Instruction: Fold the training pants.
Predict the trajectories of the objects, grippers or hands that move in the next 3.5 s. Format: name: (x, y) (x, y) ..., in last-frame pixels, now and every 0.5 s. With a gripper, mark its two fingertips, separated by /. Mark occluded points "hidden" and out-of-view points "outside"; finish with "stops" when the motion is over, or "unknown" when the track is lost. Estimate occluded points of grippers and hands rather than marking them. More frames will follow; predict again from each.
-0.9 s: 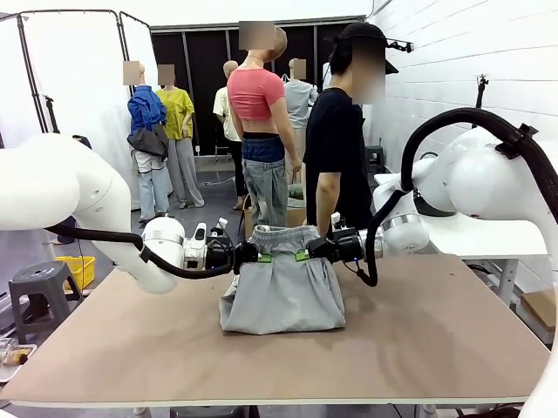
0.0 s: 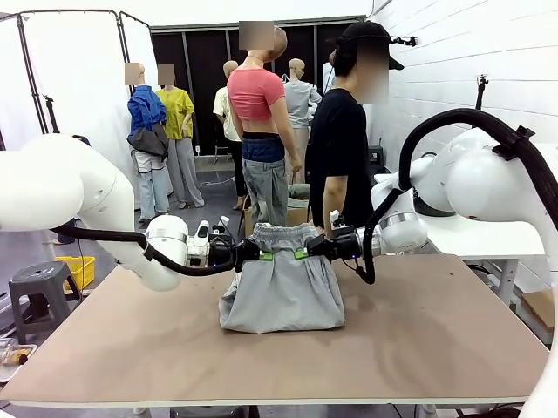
gray training pants: (282, 283) (282, 285) (282, 288) (282, 291) stops
robot's left gripper: (273, 258)/(272, 259) (273, 264)/(273, 266) (272, 274)/(271, 276) (270, 276)/(269, 278) (258, 274)/(251, 286) (247, 255)/(232, 275) (238, 240)/(222, 261) (238, 241)/(223, 261)
robot's right gripper: (295, 259)/(294, 257) (295, 264)/(295, 262) (294, 273)/(293, 271) (294, 275)/(292, 272) (314, 275)/(306, 262) (333, 268)/(318, 250) (335, 260)/(320, 241) (335, 262)/(320, 244)

